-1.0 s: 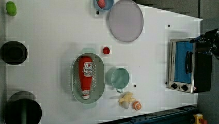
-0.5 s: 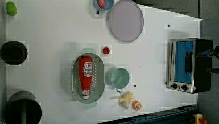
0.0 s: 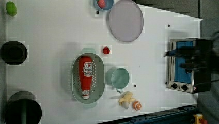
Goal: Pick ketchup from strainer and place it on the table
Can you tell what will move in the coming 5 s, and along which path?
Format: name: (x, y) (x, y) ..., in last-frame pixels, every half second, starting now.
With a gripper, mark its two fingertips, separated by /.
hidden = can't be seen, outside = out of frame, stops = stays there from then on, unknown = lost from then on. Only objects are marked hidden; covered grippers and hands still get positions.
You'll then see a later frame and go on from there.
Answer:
red ketchup bottle: (86, 76) (86, 76) (86, 76) (86, 76) (86, 76) (87, 75) (93, 76) (116, 66) (144, 53) (171, 40) (175, 44)
black robot gripper: (164, 56)/(180, 65) (103, 83)/(120, 85) (82, 82)/(99, 85) (79, 79)/(94, 79) (79, 78)/(93, 78) (80, 74)/(93, 75) (84, 73)/(98, 76) (106, 63)/(121, 66) (135, 50)/(149, 54) (163, 37)/(177, 42) (166, 42)/(179, 45)

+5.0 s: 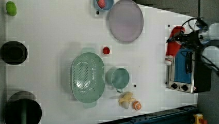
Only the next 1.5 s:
red ketchup bottle: (175, 44) (150, 55) (145, 64) (139, 66)
black robot gripper: (166, 42)/(179, 46) (143, 52)/(154, 55) (139, 60)/(150, 63) (142, 54)/(153, 61)

